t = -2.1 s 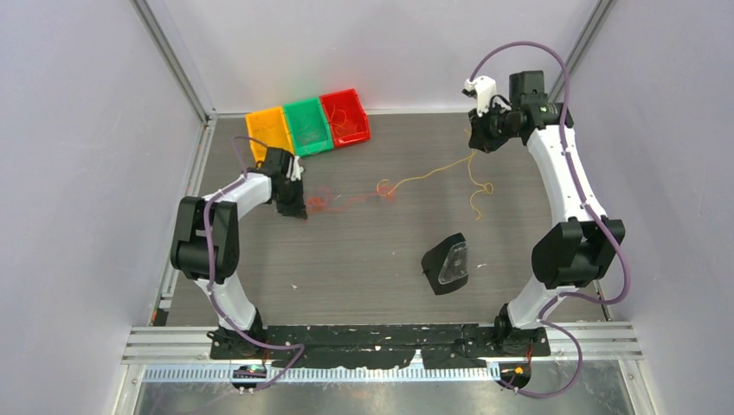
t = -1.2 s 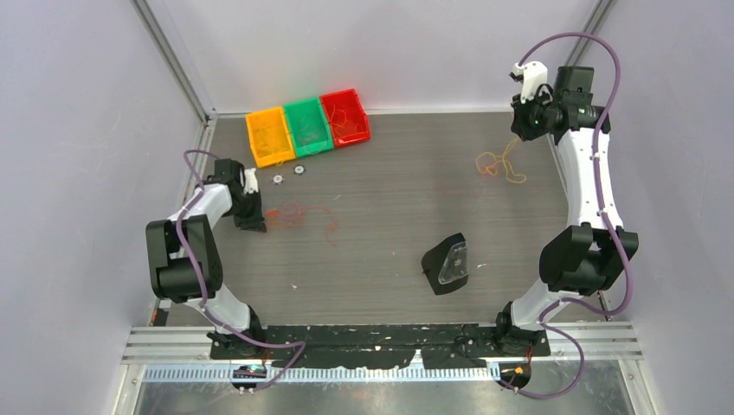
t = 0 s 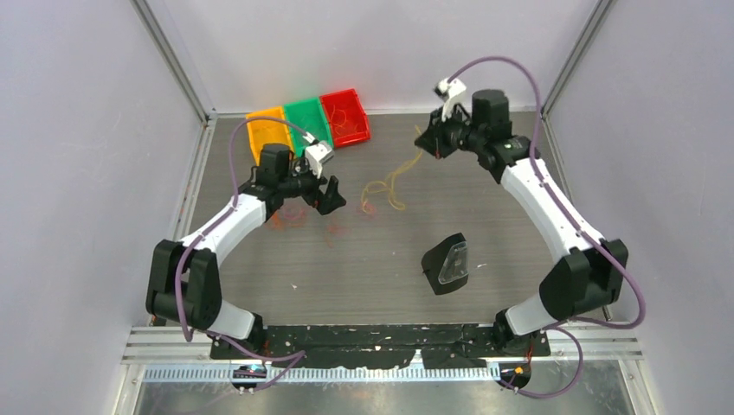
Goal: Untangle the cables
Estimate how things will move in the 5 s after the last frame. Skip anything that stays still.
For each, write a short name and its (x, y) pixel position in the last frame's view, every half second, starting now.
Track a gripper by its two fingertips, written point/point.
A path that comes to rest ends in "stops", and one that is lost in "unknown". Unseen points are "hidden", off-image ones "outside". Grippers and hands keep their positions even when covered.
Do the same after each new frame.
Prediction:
yellow cable: (390, 187) (403, 193) (414, 193) (438, 193) (449, 198) (450, 198) (447, 195) (445, 192) (451, 195) (464, 196) (464, 196)
thin pink cable: (366, 211) (369, 203) (376, 199) (397, 193) (415, 193) (415, 193) (382, 169) (347, 150) (290, 156) (259, 148) (303, 134)
robot's left gripper: (328, 182)/(346, 202) (333, 179)/(348, 193) (345, 189)/(346, 190) (263, 173)/(264, 174) (353, 158)/(375, 167) (380, 178)/(400, 171) (391, 185)/(392, 185) (282, 135)/(283, 134) (256, 122)/(258, 122) (241, 106)/(242, 106) (276, 78)/(277, 78)
robot's right gripper: (417, 141)/(418, 140) (424, 171)/(425, 170) (444, 169)/(445, 169) (490, 184)/(491, 184) (484, 188)/(485, 188) (483, 179)/(484, 178) (485, 178)/(486, 178) (496, 191)/(497, 191) stops

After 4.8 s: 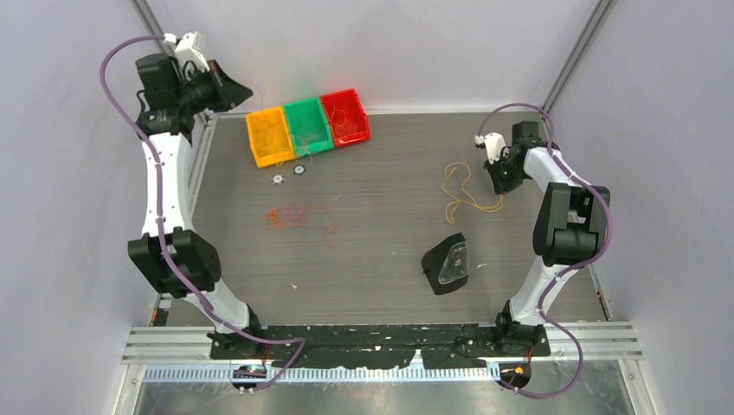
yellow cable: (464, 196) (464, 196) (464, 196) (430, 174) (396, 151) (374, 172) (380, 142) (369, 136) (354, 119) (323, 126) (283, 134)
thin pink cable: (299, 142) (310, 119) (307, 124) (307, 124) (307, 124) hidden hidden hidden hidden hidden (307, 124)
robot's left gripper: (252, 91)/(253, 91) (290, 72)/(292, 72) (305, 78)/(307, 78) (298, 93)/(323, 97) (316, 91)/(335, 113) (365, 133)/(375, 160) (377, 141)/(383, 155) (375, 137)/(376, 139) (342, 120)/(342, 121) (324, 96)/(325, 97) (283, 103)/(284, 103)
robot's right gripper: (497, 192)/(498, 192) (496, 190)/(497, 189) (495, 190)/(496, 190) (485, 166)/(486, 166) (416, 121)/(417, 120) (379, 116)/(380, 115) (375, 101)/(376, 100) (377, 93)/(378, 92) (409, 113)/(409, 112) (365, 168)/(372, 158) (401, 154)/(422, 140)

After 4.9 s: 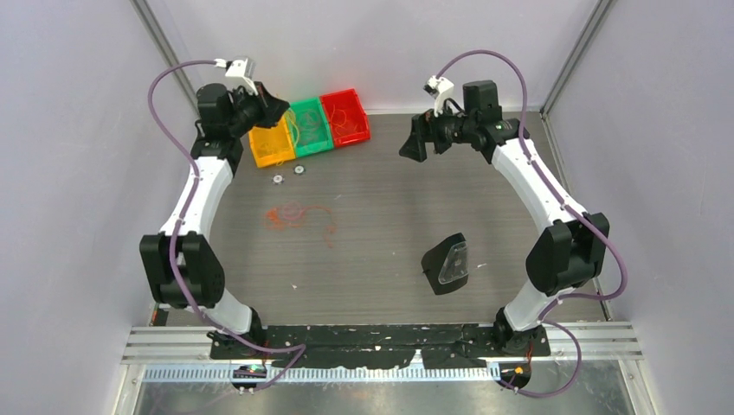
yellow cable: (284, 133) (270, 139) stops
thin pink cable: (292, 213) (292, 213) (292, 213) (292, 213) (292, 213) (292, 213) (303, 202) (317, 157) (310, 121) stops
robot's left gripper: (287, 103)/(288, 103) (270, 92)/(271, 92) (264, 103)/(271, 102) (252, 101)/(280, 102) (270, 173)/(288, 188) (288, 205)/(301, 216) (299, 190)/(300, 191) (309, 148)/(310, 149) (305, 99)/(306, 99) (275, 115)/(302, 125) (249, 207)/(271, 200)
robot's right gripper: (399, 153)/(420, 139) (410, 155)/(431, 140) (415, 158)/(437, 145) (418, 160)/(440, 146) (417, 177)/(437, 161) (413, 185)/(432, 169) (413, 188)/(432, 171) (413, 188)/(432, 171) (415, 184)/(435, 167) (409, 175)/(427, 158) (348, 203)/(363, 189)

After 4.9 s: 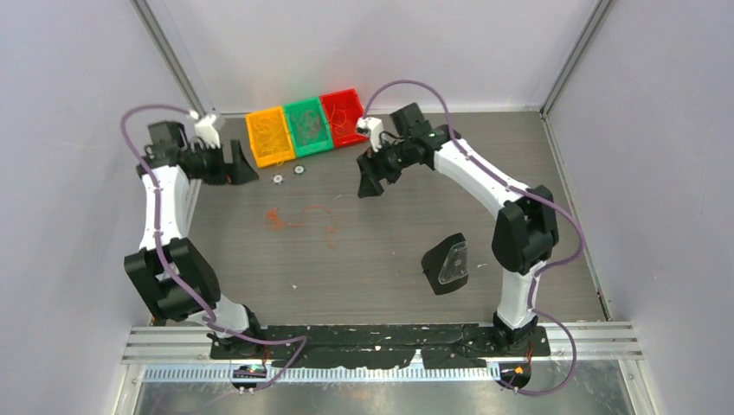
orange cable: (302, 220) (302, 220) (306, 222) (315, 226) (324, 231) (325, 231) (325, 232) (320, 211) (330, 156) (342, 115) (344, 118)
robot's left gripper: (234, 175)/(259, 175) (256, 214)/(274, 204) (288, 218)/(294, 216) (306, 222)/(308, 221) (322, 224)/(325, 223) (322, 226)/(334, 220) (328, 225)/(333, 223) (326, 209)/(327, 209) (335, 101)/(336, 101) (340, 93)/(351, 94) (325, 81)/(352, 86)
robot's right gripper: (360, 195)/(374, 179) (329, 217)/(349, 208) (333, 220)/(346, 216) (333, 220)/(339, 218) (333, 219)/(334, 219) (330, 220)/(330, 220) (324, 215)/(325, 215) (326, 187)/(341, 190) (399, 107)/(421, 109) (418, 127)/(442, 131) (418, 128)/(442, 131)

